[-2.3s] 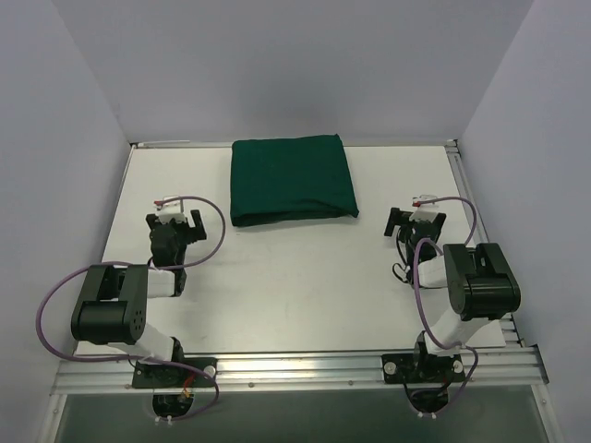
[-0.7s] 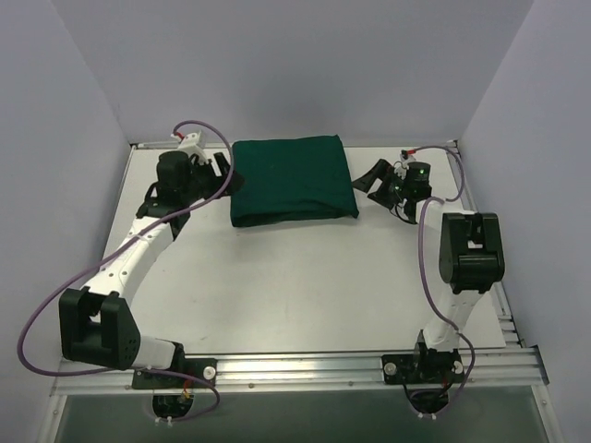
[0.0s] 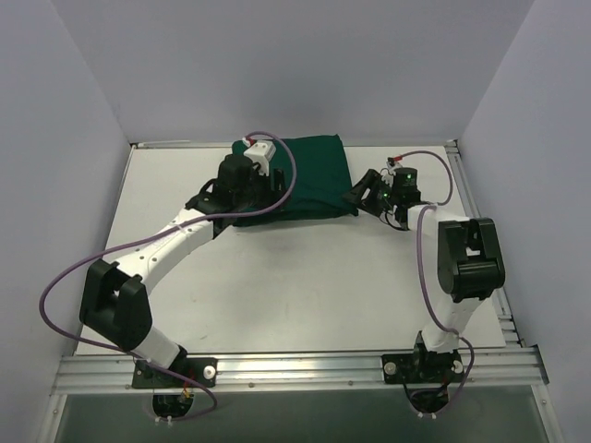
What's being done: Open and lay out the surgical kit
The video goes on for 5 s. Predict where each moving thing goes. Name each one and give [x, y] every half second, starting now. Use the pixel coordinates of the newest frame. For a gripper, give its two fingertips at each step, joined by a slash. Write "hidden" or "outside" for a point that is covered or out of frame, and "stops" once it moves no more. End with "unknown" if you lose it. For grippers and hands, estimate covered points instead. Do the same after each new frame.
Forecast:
dark green surgical drape: [292, 181] [292, 181] [292, 181] [292, 181] [292, 181] [294, 188] [305, 202] stops
left gripper: [278, 170]/[281, 197] [292, 174]/[293, 203] [269, 153]/[272, 185] [241, 141]/[245, 173] [241, 169]/[240, 188] [238, 186]/[238, 199] [247, 201]/[246, 212] [256, 196]/[256, 218] [275, 188]/[277, 216] [295, 188]/[295, 218] [317, 194]/[316, 219]
right gripper: [345, 197]/[364, 211] [345, 198]/[364, 211] [343, 187]/[363, 199] [339, 176]/[360, 186] [338, 178]/[353, 185] [344, 187]/[353, 192] [356, 202]/[364, 206] [358, 198]/[381, 211] [368, 216]/[381, 232] [362, 223]/[375, 234] [359, 220]/[372, 229]

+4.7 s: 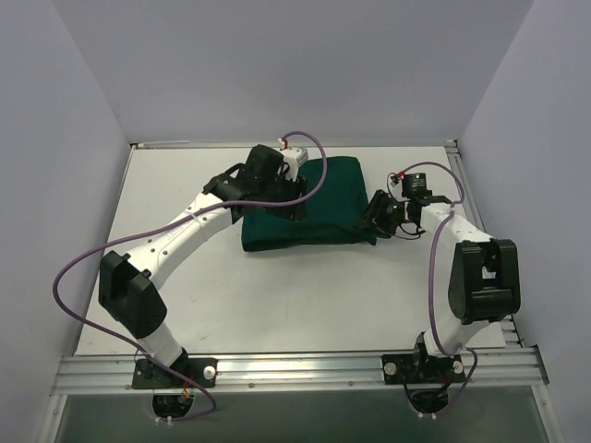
dark green surgical drape: [307, 204] [307, 204] [307, 204] [288, 205] [264, 207] [249, 208] [249, 208] [249, 208] [250, 208] [267, 207] [307, 207]
left gripper: [304, 188]/[303, 219] [328, 198]/[327, 219] [353, 208]/[350, 219] [291, 209]/[288, 217] [206, 206]/[202, 215] [155, 199]/[161, 219] [162, 198]/[179, 231] [166, 201]/[184, 235] stops
right gripper: [358, 225]/[372, 234] [360, 215]/[372, 225] [362, 205]/[371, 215] [325, 211]/[342, 215] [277, 222]/[305, 218] [250, 231]/[281, 221] [244, 232]/[271, 225] [243, 230]/[263, 227] [268, 209]/[277, 209] [339, 171]/[345, 172] [433, 159]/[441, 164]

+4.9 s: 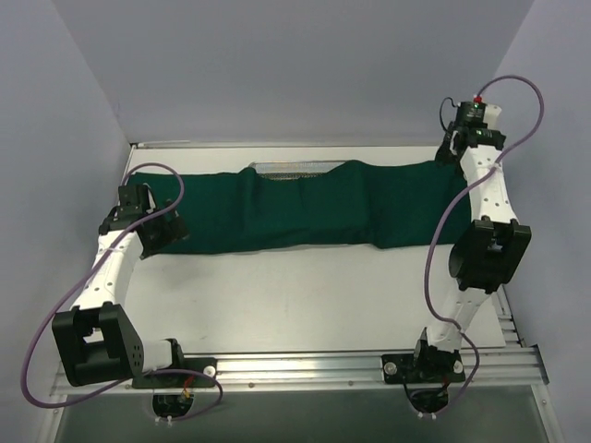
left gripper: [169, 200]/[187, 235] [169, 199]/[187, 235] [173, 201]/[190, 235] [173, 202]/[192, 235] [174, 202]/[192, 235] [173, 200]/[192, 234] [173, 199]/[192, 234] [173, 200]/[192, 234] [173, 201]/[192, 235] [174, 199]/[193, 233] [166, 234]/[193, 223]
right gripper: [440, 161]/[447, 164] [386, 151]/[407, 165] [361, 151]/[381, 170] [359, 159]/[374, 174] [361, 160]/[371, 172] [362, 154]/[377, 168] [360, 155]/[376, 169] [361, 160]/[371, 169] [363, 162]/[369, 167] [370, 162]/[375, 166] [378, 222]/[385, 227]

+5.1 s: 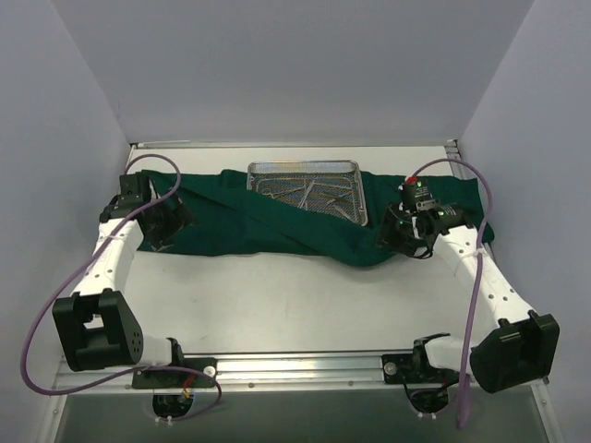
dark green surgical drape: [307, 215] [308, 216] [308, 217] [308, 217] [308, 217] [308, 217] [308, 217] [308, 217] [308, 217] [308, 218] [296, 220]
left gripper: [163, 246]/[193, 221] [181, 227]/[214, 202] [192, 212]/[222, 192] [196, 205]/[222, 188] [198, 203]/[221, 186] [201, 201]/[220, 184] [212, 197]/[219, 193] [213, 199]/[219, 196] [214, 201]/[219, 198] [198, 203]/[202, 199] [192, 253]/[197, 248]
right gripper: [380, 242]/[387, 247] [393, 208]/[423, 228] [397, 196]/[432, 217] [398, 191]/[428, 208] [397, 183]/[421, 197] [396, 176]/[415, 187] [399, 175]/[414, 184] [404, 177]/[414, 183] [409, 179]/[415, 183] [424, 178]/[429, 182] [465, 220]/[470, 225]

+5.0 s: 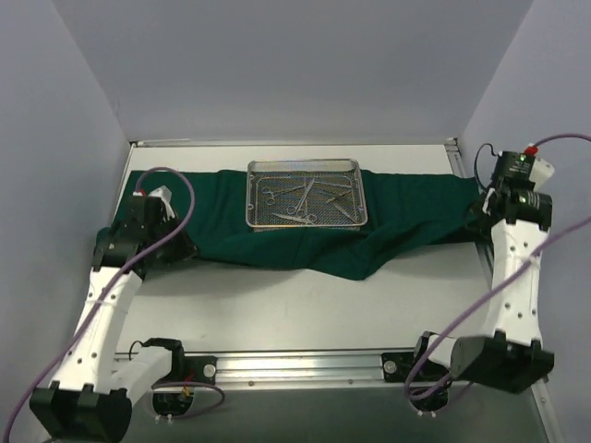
dark green surgical drape: [295, 220] [298, 247] [295, 255] stops
left gripper: [192, 256]/[197, 251] [178, 286]/[188, 277] [168, 272]/[206, 255] [174, 212]/[211, 201] [182, 219]/[217, 210] [186, 225]/[217, 214] [185, 222]/[218, 209] [183, 217]/[220, 204] [181, 217]/[219, 206] [176, 219]/[214, 206] [175, 217]/[212, 203]
right gripper: [467, 222]/[472, 228] [476, 260]/[484, 268] [430, 213]/[461, 236] [402, 182]/[437, 192] [398, 195]/[432, 205] [389, 176]/[420, 185] [398, 196]/[431, 209] [411, 228]/[446, 247] [413, 248]/[448, 268] [420, 251]/[451, 269] [375, 221]/[416, 235]

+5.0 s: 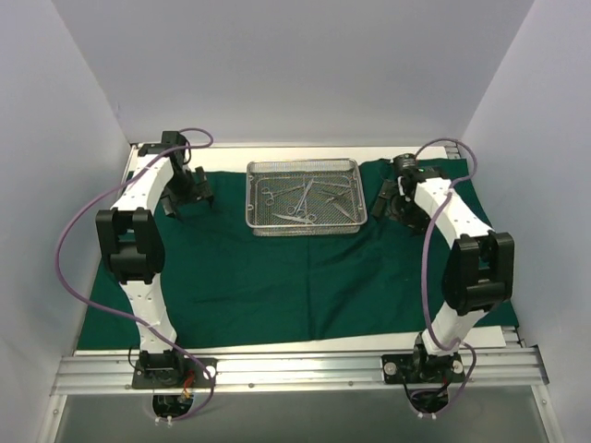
left gripper: [175, 217]/[212, 203] [175, 214]/[213, 202] [177, 207]/[214, 198] [181, 214]/[217, 206] [175, 214]/[206, 200] [160, 199]/[197, 187] [162, 205]/[198, 191] [169, 211]/[206, 199] [167, 214]/[204, 202] [169, 225]/[205, 213] [171, 240]/[206, 227]
right gripper: [375, 216]/[416, 231] [377, 230]/[417, 237] [374, 187]/[412, 194] [366, 197]/[405, 201] [362, 183]/[399, 189] [373, 185]/[411, 192] [377, 225]/[417, 232] [382, 244]/[425, 251] [394, 240]/[434, 249] [371, 215]/[414, 222] [347, 239]/[392, 242]

